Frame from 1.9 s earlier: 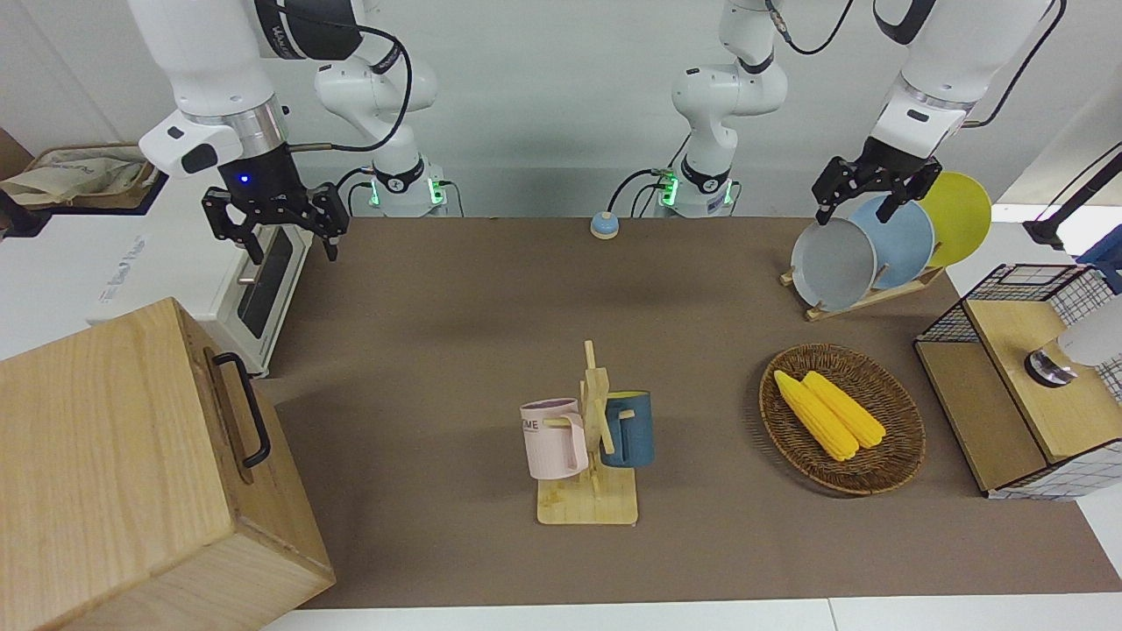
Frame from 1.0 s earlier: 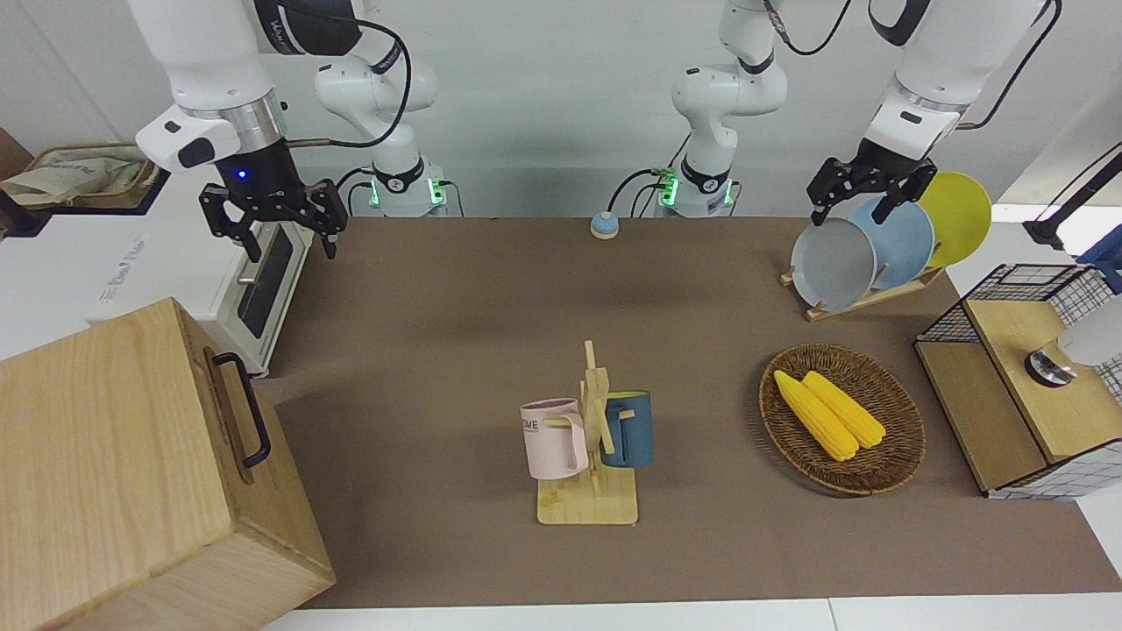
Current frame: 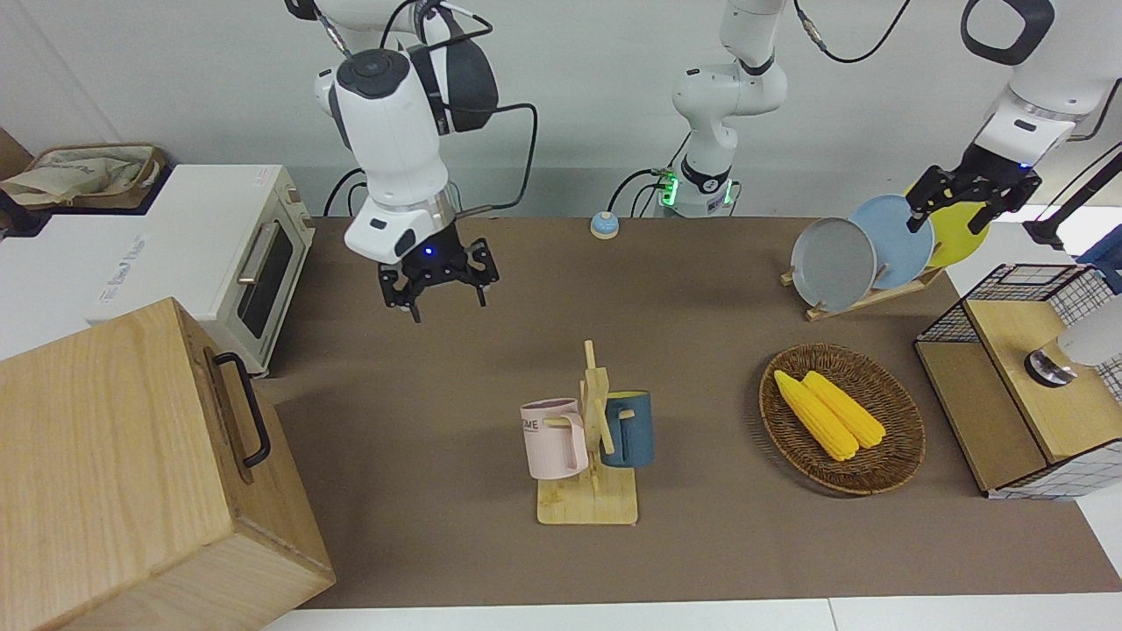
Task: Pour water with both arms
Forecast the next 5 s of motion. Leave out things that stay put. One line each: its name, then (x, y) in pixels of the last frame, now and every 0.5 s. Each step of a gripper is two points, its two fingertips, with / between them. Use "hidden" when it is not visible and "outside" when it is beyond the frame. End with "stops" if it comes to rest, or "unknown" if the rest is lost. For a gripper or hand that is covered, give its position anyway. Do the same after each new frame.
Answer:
pink mug: (554, 438) (554, 438) (554, 438) (555, 438) (555, 438) (554, 438) (546, 441) (528, 436) (482, 430) (443, 428) (412, 411)
white bottle with metal cap: (1085, 342) (1085, 342) (1085, 342) (1085, 342) (1085, 342) (1085, 342) (1085, 342) (1089, 343) (1101, 347) (1111, 337) (1102, 312)
left gripper: (417, 321)/(482, 305) (470, 373)/(531, 353) (501, 415)/(561, 391) (510, 426)/(556, 402) (519, 436)/(551, 413) (521, 441)/(538, 422) (513, 445)/(526, 427) (495, 439)/(506, 423) (447, 435)/(459, 418) (406, 433)/(418, 416) (377, 416)/(391, 397)
right gripper: (912, 231)/(973, 233) (984, 242)/(1058, 244) (1045, 247)/(1117, 245) (1051, 276)/(1115, 273) (1057, 306)/(1112, 301) (1055, 333)/(1108, 326) (1052, 344)/(1102, 339) (1062, 350)/(1105, 344) (1082, 349)/(1118, 345) (1106, 334)/(1120, 334) (1091, 312)/(1120, 310)

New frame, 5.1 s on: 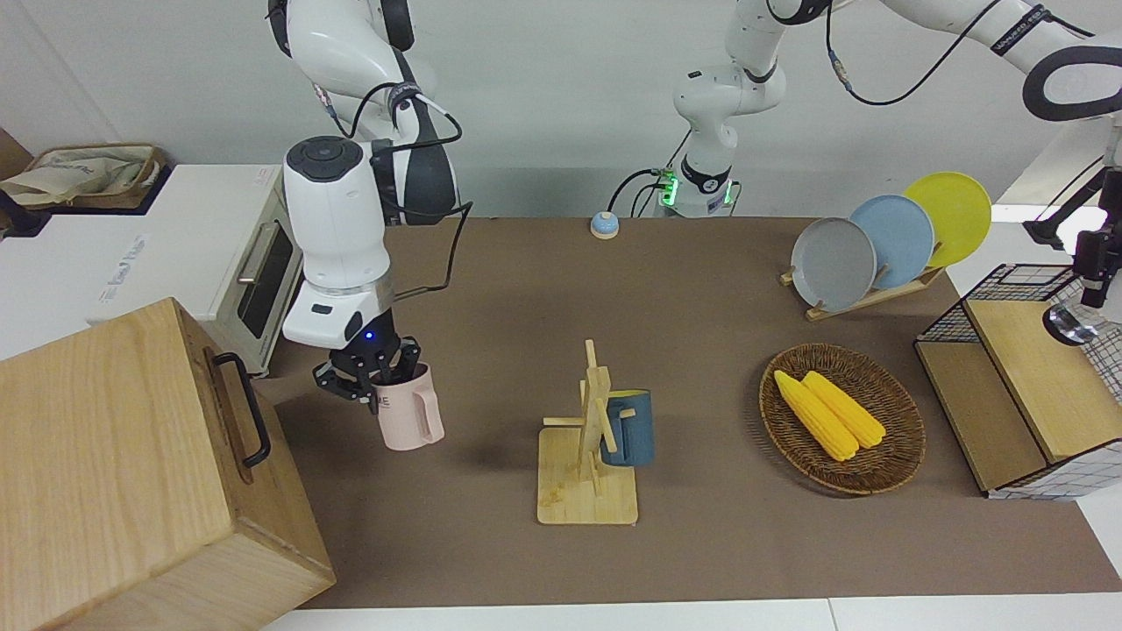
pink mug: (409, 408) (434, 368) (476, 337) (545, 320) (614, 303) (646, 309) (661, 319) (669, 332) stops
white bottle with metal cap: (1101, 308) (1062, 281) (1004, 256) (919, 235) (835, 214) (809, 214) (787, 216) (781, 216) (776, 218) (762, 220) (729, 223)
left gripper: (373, 414)/(387, 394) (404, 373)/(417, 356) (455, 340)/(466, 325) (535, 318)/(544, 305) (615, 296)/(622, 286) (641, 300)/(650, 290) (656, 310)/(664, 301) (659, 321)/(671, 314) (659, 311)/(675, 309) (622, 286)/(650, 289) (512, 259)/(568, 272)
right gripper: (1089, 308)/(1120, 307) (1025, 293)/(1067, 286) (955, 275)/(1001, 265) (877, 251)/(917, 244) (798, 228)/(833, 223) (775, 226)/(812, 221) (756, 228)/(792, 223) (749, 228)/(786, 223) (746, 230)/(782, 225) (733, 229)/(770, 227) (703, 226)/(740, 228)

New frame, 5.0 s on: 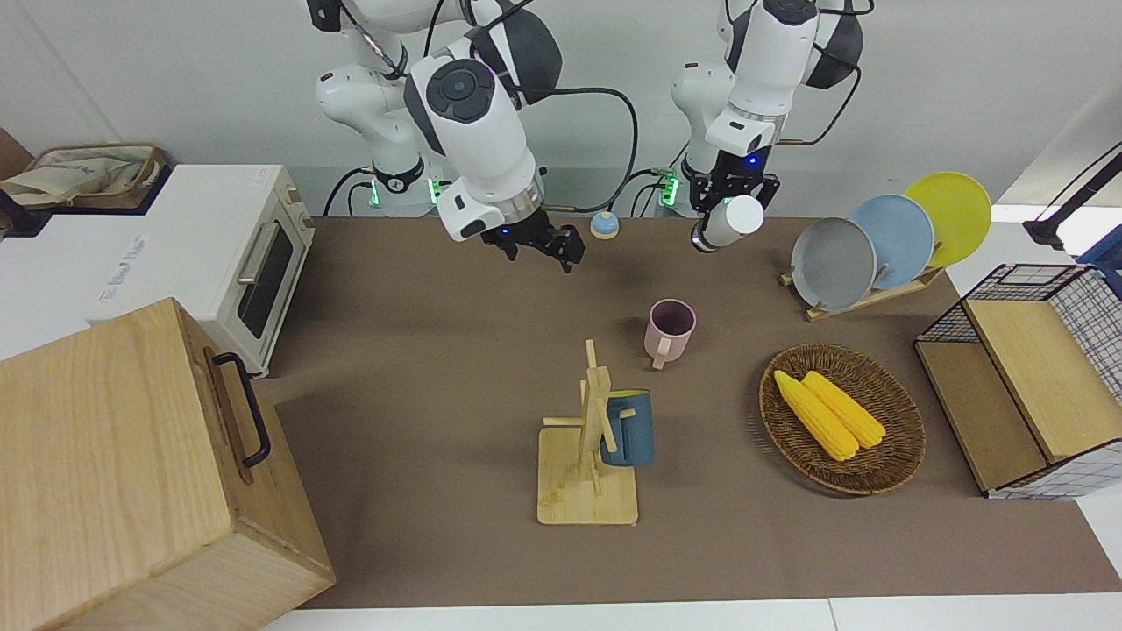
white bottle with metal cap: (729, 223) (698, 225) (683, 237) (679, 252) (678, 261) stops
left gripper: (512, 259)/(568, 272) (403, 271)/(466, 274) (316, 271)/(385, 268) (276, 269)/(350, 264) (264, 269)/(339, 264) stops
right gripper: (703, 226)/(740, 228) (674, 226)/(712, 229) (659, 235)/(700, 238) (655, 247)/(697, 251) (654, 255)/(695, 258) (654, 257)/(694, 259) (654, 259)/(693, 261) (655, 257)/(694, 259) stops

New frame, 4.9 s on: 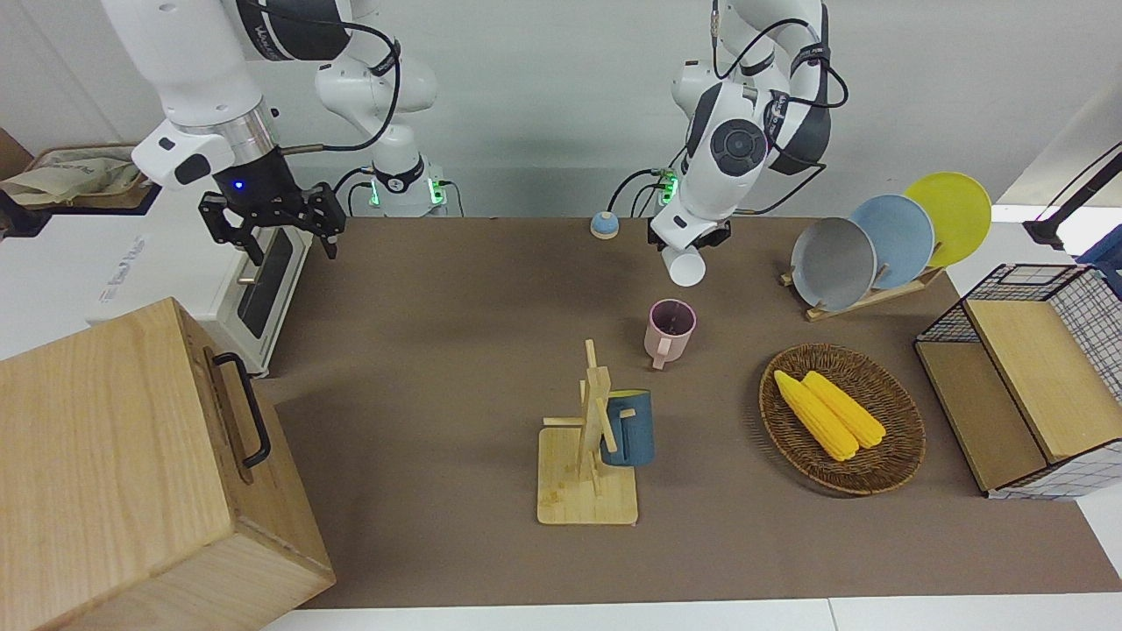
white bottle with metal cap: (682, 261) (682, 261) (681, 260) (680, 258) (728, 265) (812, 269) (906, 259) (1009, 265) (1076, 277) (1097, 294) (1101, 315)
right gripper: (661, 252)/(699, 254) (660, 252)/(699, 254) (657, 254)/(698, 257) (654, 254)/(698, 258) (700, 268)/(741, 269) (779, 280)/(818, 275) (866, 276)/(907, 268) (963, 285)/(1008, 275) (1036, 291)/(1083, 284) (1074, 297)/(1115, 294) (1081, 314)/(1120, 311)

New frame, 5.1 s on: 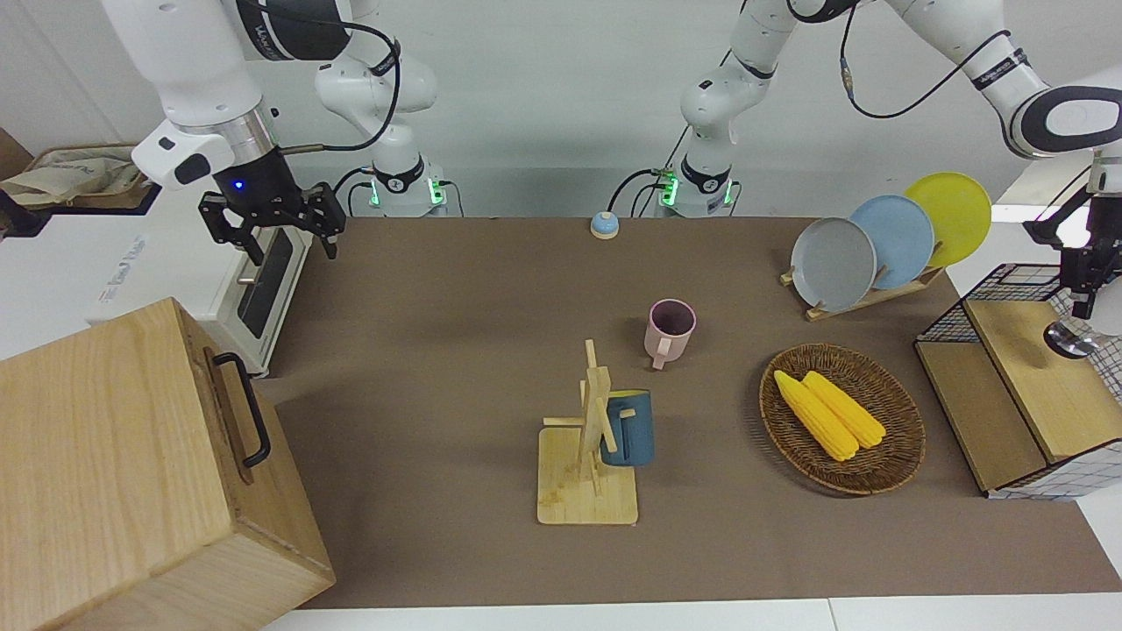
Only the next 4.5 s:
right gripper: (1080, 319)/(1120, 315) (1070, 331)/(1114, 325) (1065, 339)/(1107, 334) (1061, 336)/(1108, 330) (1058, 332)/(1109, 324) (1046, 312)/(1101, 306) (1031, 286)/(1089, 283) (976, 254)/(1032, 252) (892, 237)/(949, 234) (822, 221)/(882, 219)

